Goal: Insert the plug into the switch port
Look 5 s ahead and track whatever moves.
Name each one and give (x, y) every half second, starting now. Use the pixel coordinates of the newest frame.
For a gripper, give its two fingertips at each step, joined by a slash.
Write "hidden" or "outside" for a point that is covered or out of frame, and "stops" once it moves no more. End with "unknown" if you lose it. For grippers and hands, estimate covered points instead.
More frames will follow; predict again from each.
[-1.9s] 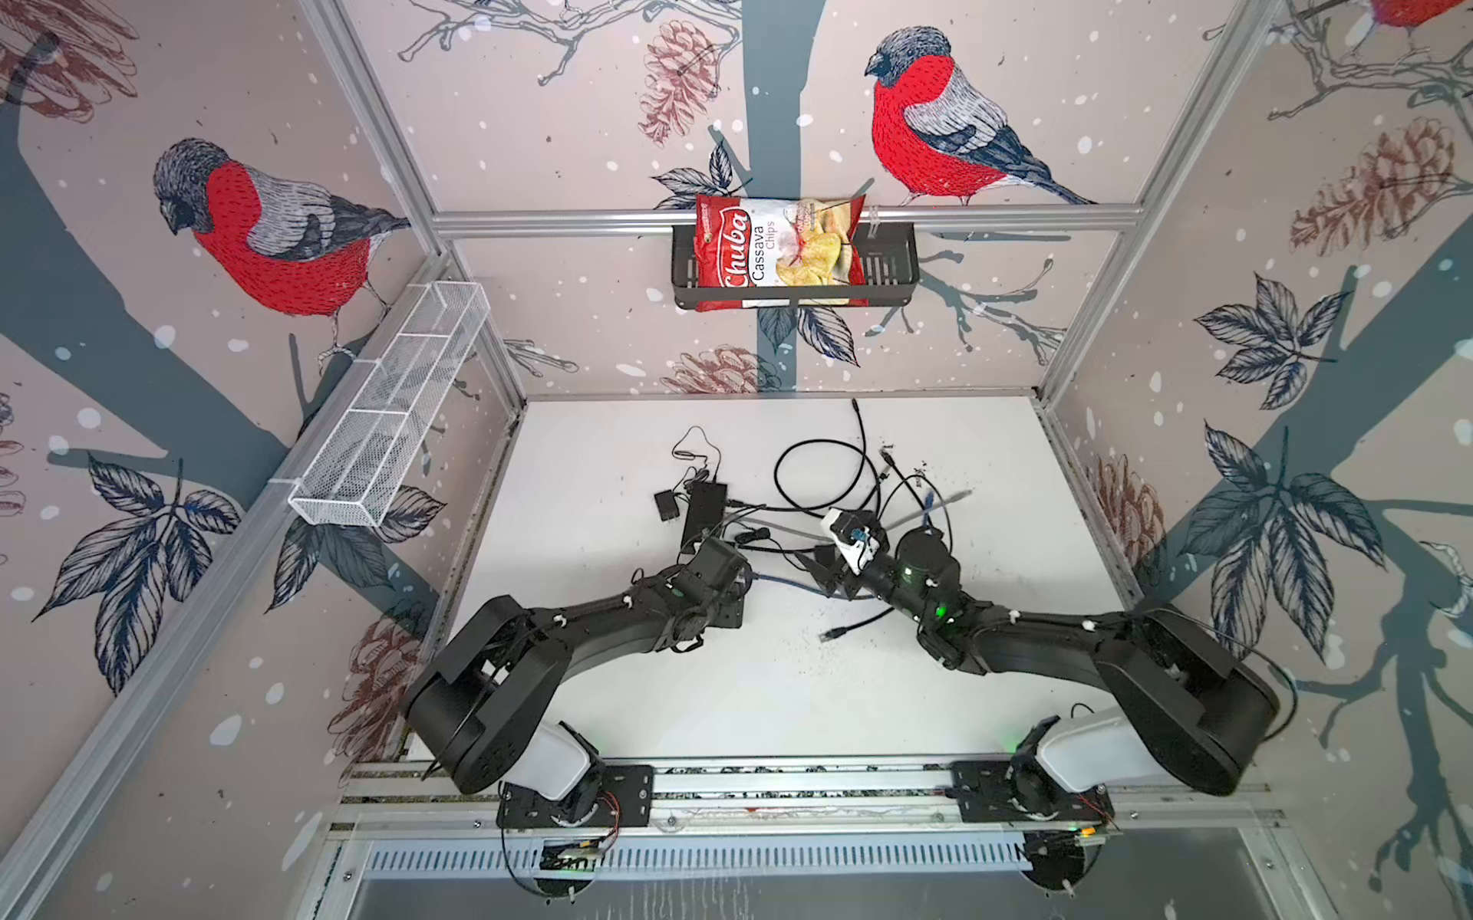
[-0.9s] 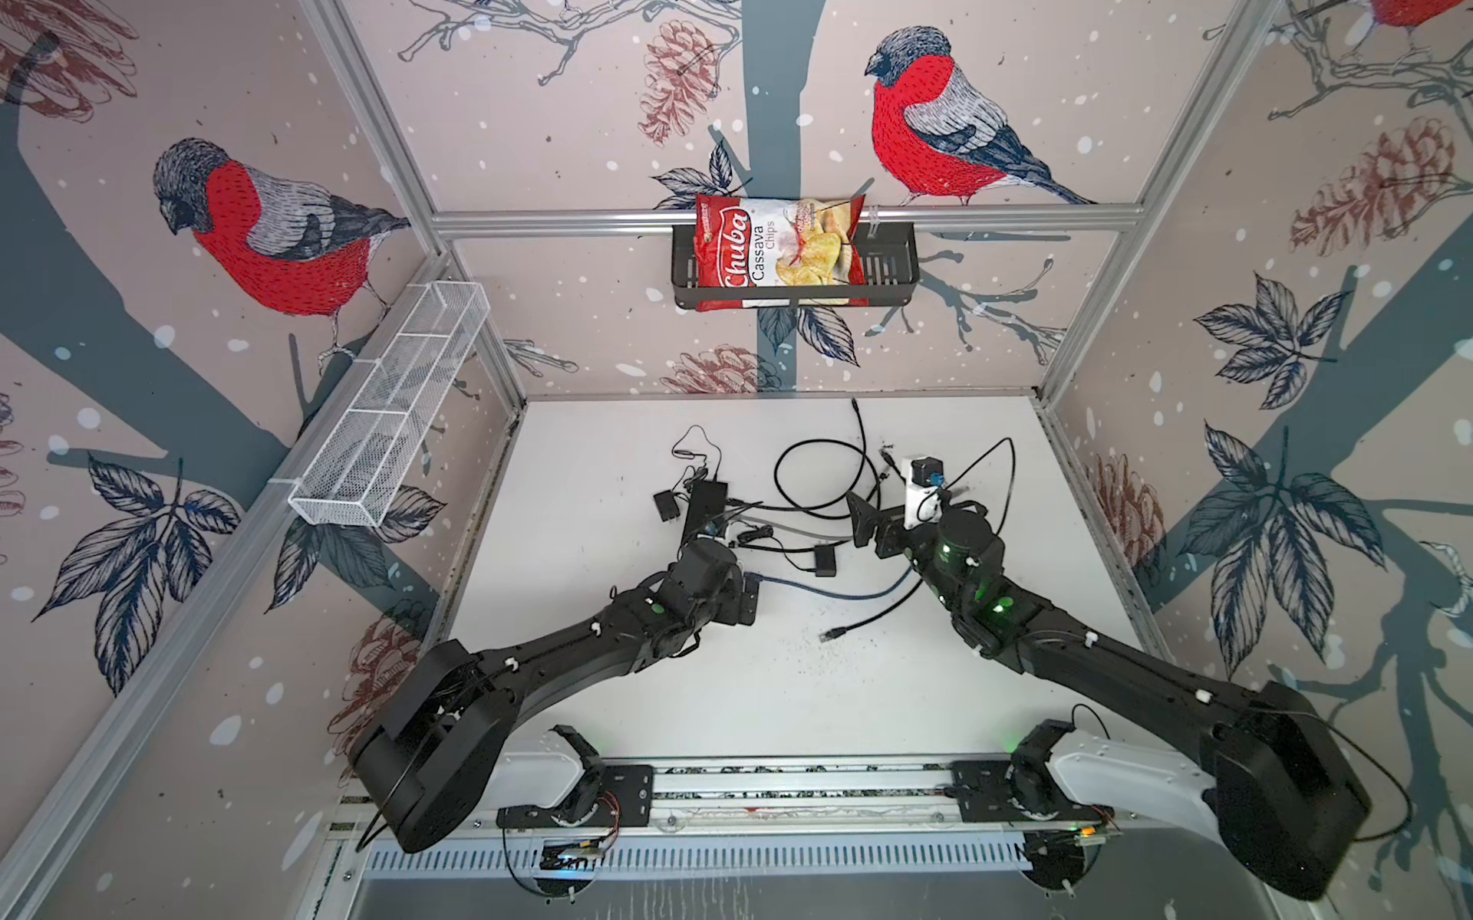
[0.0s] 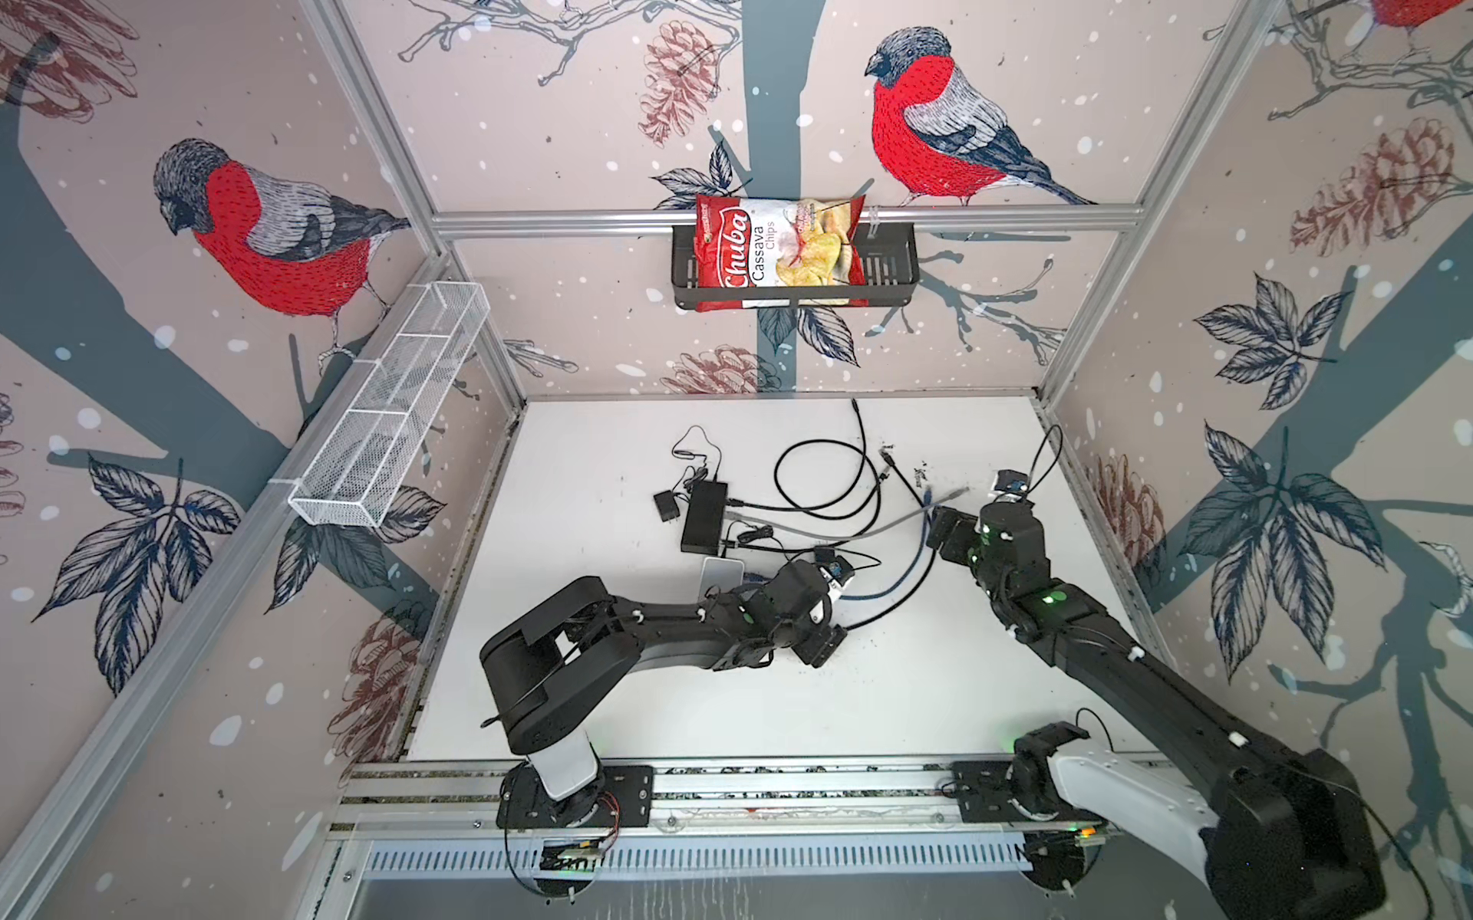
robot's left gripper: (814, 603)/(843, 635) (828, 627)/(840, 642) (841, 630)/(844, 634) (831, 621)/(834, 624) (809, 607)/(812, 609) (814, 603)/(816, 606) (816, 602)/(818, 605) (816, 603)/(818, 606) (793, 580)/(816, 613) (755, 557)/(789, 605) (770, 558)/(791, 611)
robot's right gripper: (938, 509)/(987, 523) (939, 518)/(975, 527) (936, 519)/(970, 523) (904, 533)/(941, 521) (860, 585)/(882, 551) (842, 619)/(850, 585) (831, 616)/(836, 587) (825, 605)/(826, 595) stops

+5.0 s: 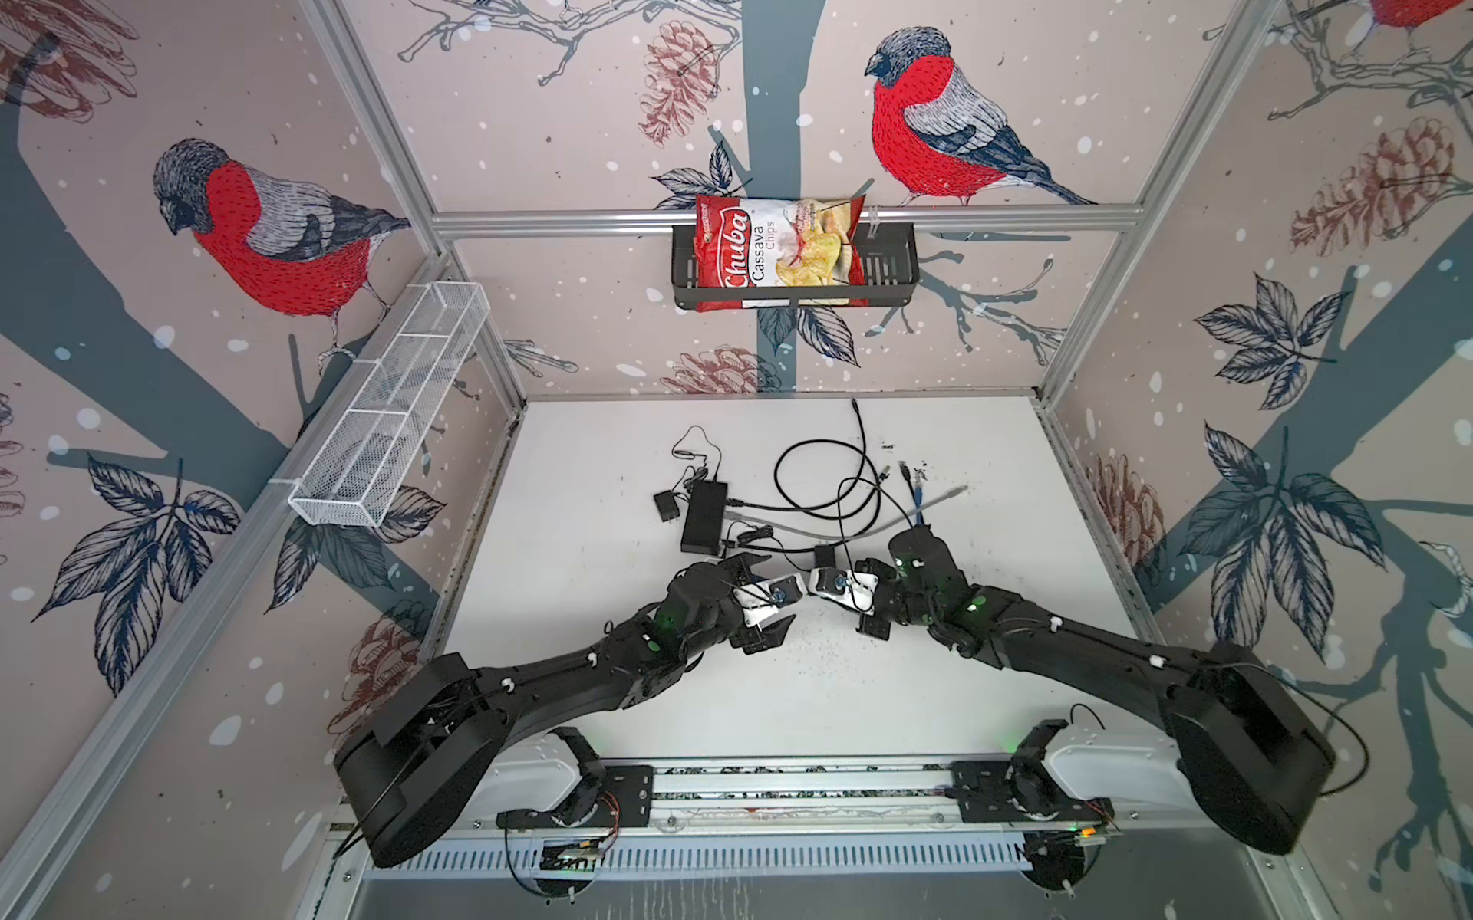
robot's left gripper: (769, 558)/(791, 612) (792, 581)/(799, 606) (799, 588)/(803, 602) (802, 584)/(808, 610) (808, 601)/(812, 623) (808, 601)/(810, 609) (806, 605)/(808, 612) (808, 607)/(809, 615) (811, 608)/(812, 615) (792, 584)/(805, 621) (715, 539)/(764, 566)
robot's right gripper: (824, 595)/(825, 593) (823, 600)/(823, 597) (827, 604)/(827, 601) (831, 607)/(832, 605) (824, 609)/(824, 607) (822, 607)/(822, 605) (827, 625)/(829, 608) (825, 617)/(827, 598) (818, 615)/(819, 601) (814, 608)/(815, 603) (798, 600)/(799, 596)

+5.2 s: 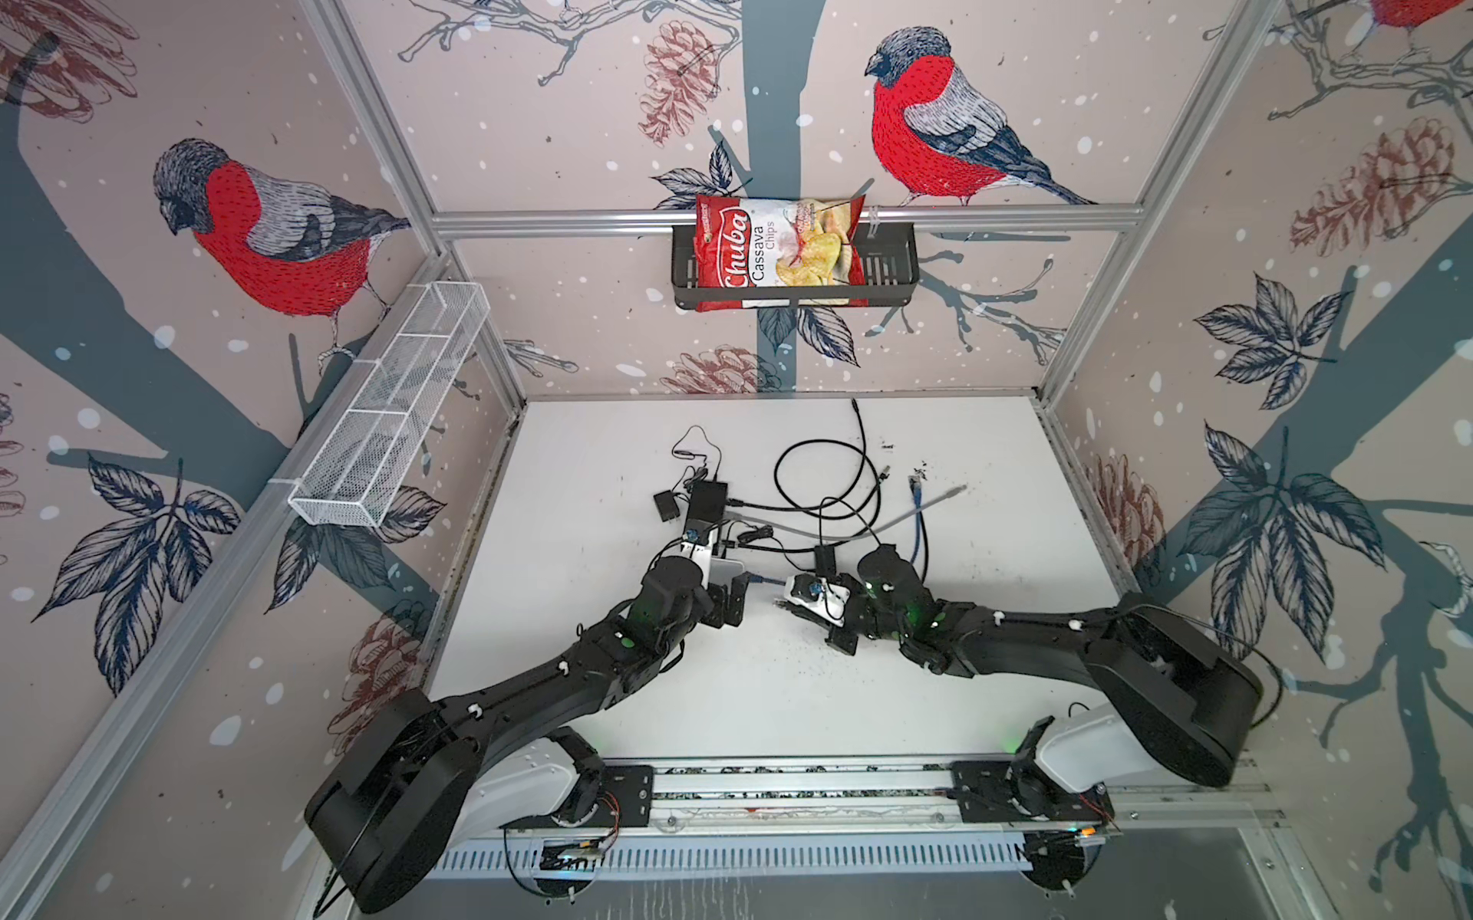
black network cable with plug: (900, 582) (886, 590) (880, 595) (877, 600) (874, 603) stops
robot's left gripper: (694, 559)/(746, 574) (669, 588)/(719, 589) (690, 592)/(730, 592) (703, 594)/(730, 594) (704, 592)/(728, 592) (696, 591)/(721, 590) (689, 582)/(730, 583) (633, 552)/(688, 546) (573, 543)/(630, 533) (580, 534)/(637, 532) (562, 519)/(618, 512)
robot's right gripper: (795, 611)/(796, 607) (773, 615)/(774, 611) (759, 620)/(760, 616) (756, 618)/(757, 614) (749, 619)/(750, 615) (742, 615)/(744, 612) (750, 623)/(755, 606) (767, 573)/(800, 524) (950, 527)/(1009, 525) (969, 514)/(1026, 518) (975, 504)/(1033, 513)

